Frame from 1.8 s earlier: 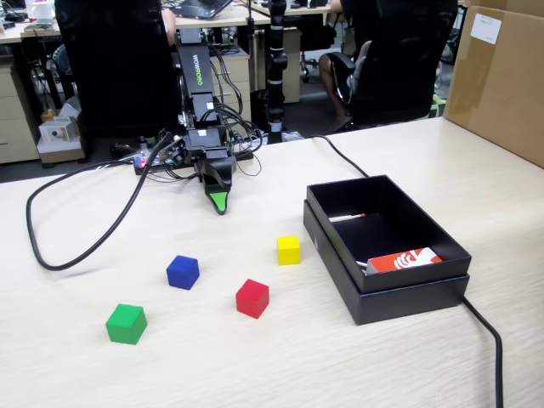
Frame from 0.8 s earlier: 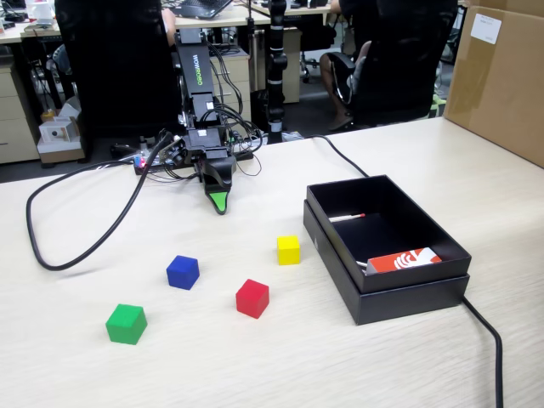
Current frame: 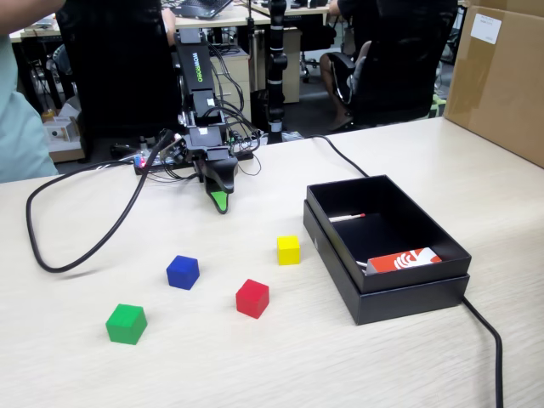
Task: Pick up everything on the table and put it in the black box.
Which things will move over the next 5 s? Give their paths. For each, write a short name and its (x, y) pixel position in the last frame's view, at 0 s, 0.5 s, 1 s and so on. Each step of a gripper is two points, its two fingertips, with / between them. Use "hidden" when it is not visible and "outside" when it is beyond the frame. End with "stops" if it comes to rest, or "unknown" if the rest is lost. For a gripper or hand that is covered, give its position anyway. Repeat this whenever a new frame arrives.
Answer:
yellow cube: (288, 250) (287, 247) (286, 244) (285, 241) (317, 185) (338, 193) (342, 218) (346, 238) stops
blue cube: (183, 272) (183, 272) (183, 272) (183, 272) (183, 272) (183, 272) (184, 273) (185, 273) (186, 272) (203, 257) (245, 220)
black robot gripper: (224, 212)/(230, 192) (243, 220)/(249, 212) (263, 229)/(268, 231) (283, 237)/(286, 251) (312, 187)/(322, 197) (331, 194)/(344, 204) (332, 208)/(346, 219) (305, 199)/(318, 207) (241, 204)/(242, 211) (215, 228)/(209, 244) (249, 205)/(252, 218)

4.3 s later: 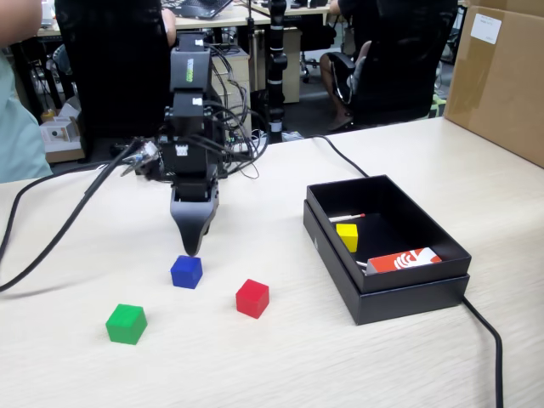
blue cube: (186, 272) (228, 235) (270, 198) (332, 158) (353, 201) (361, 226) (368, 229) stops
green cube: (127, 324) (127, 324) (127, 324) (127, 324) (127, 324) (127, 324) (127, 324) (127, 324) (127, 324) (127, 324) (134, 309)
black robot gripper: (201, 237)/(192, 254) (235, 214)/(235, 228) (269, 191)/(278, 202) (324, 159)/(343, 167) (344, 197)/(363, 205) (334, 204)/(356, 209) (278, 197)/(296, 200) (190, 212)/(185, 219) (138, 258)/(118, 270) (133, 308)/(106, 330) (137, 306)/(121, 326)

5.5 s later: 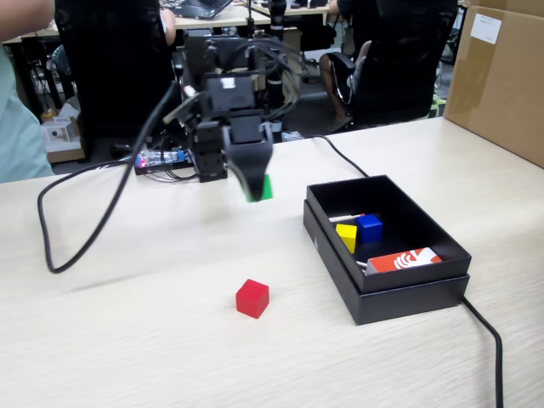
green cube: (258, 186) (358, 183) (366, 211) (368, 211) stops
red cube: (252, 298) (252, 298) (252, 298) (252, 298) (252, 298) (252, 296) (252, 283) (320, 172) (349, 189) (341, 217) (342, 218)
black robot gripper: (252, 192)/(257, 201) (350, 184)/(370, 192) (356, 210)/(376, 217) (304, 226)/(315, 238) (251, 242)/(254, 258) (245, 274)/(247, 299) (250, 277)/(253, 296) (312, 171)/(332, 181) (343, 186)/(361, 197) (335, 214)/(350, 228) (290, 188)/(300, 183)

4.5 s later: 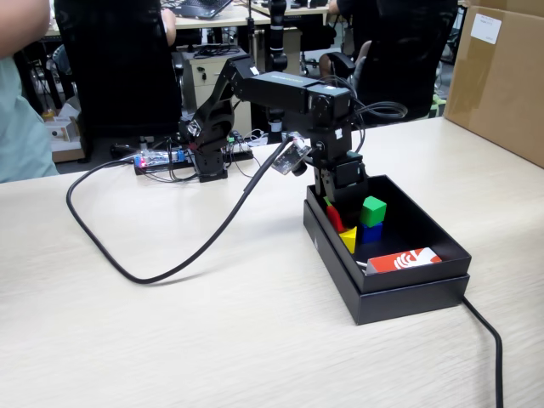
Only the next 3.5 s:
black robot gripper: (335, 214)/(350, 228) (290, 188)/(300, 183) (245, 161)/(251, 137) (229, 183)/(232, 161) (221, 211)/(223, 193) stops

